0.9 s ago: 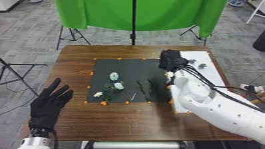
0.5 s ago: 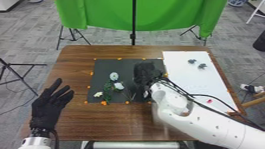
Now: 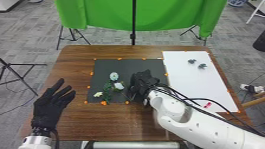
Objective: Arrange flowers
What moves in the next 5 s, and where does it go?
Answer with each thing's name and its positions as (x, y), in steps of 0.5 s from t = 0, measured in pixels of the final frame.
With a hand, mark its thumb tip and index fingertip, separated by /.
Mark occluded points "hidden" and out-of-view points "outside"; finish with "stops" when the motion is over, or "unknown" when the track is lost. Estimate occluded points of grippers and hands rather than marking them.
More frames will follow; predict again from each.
left robot hand: (59, 109)/(75, 92) (60, 109)/(75, 93) (61, 109)/(76, 92) (61, 109)/(77, 92) (62, 108)/(77, 92) (62, 108)/(77, 91) (58, 108)/(73, 92) (58, 103)/(72, 87) (61, 99)/(76, 82) (66, 97)/(81, 80) (71, 95)/(86, 78)
right robot hand: (134, 91)/(130, 88) (135, 93)/(129, 86) (173, 82)/(165, 66) (196, 79)/(189, 62) (201, 74)/(196, 65) (199, 71)/(196, 67) (187, 71)/(183, 67) (164, 76)/(161, 71) (148, 82)/(145, 78) (155, 83)/(152, 76) (173, 80)/(169, 69)

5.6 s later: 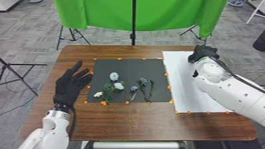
dark blue flower head: (192, 62) (192, 62) hidden hidden hidden hidden hidden (157, 94) stops
left robot hand: (77, 92)/(92, 76) (81, 90)/(95, 74) (80, 89)/(94, 73) (75, 94)/(90, 77) (76, 94)/(90, 78) (77, 96)/(91, 80) stops
right robot hand: (194, 76)/(189, 60) (192, 67)/(190, 63) (191, 66)/(188, 62) (181, 70)/(178, 65) (164, 85)/(161, 81) (160, 98)/(155, 90) (172, 102)/(162, 78) (167, 99)/(160, 84) (166, 98)/(158, 78) (171, 99)/(158, 73) (174, 99)/(162, 74)

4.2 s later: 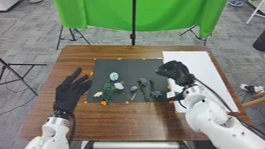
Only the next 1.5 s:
right robot hand: (169, 99)/(157, 72) (172, 99)/(160, 73) (175, 98)/(163, 75) (177, 98)/(165, 75)

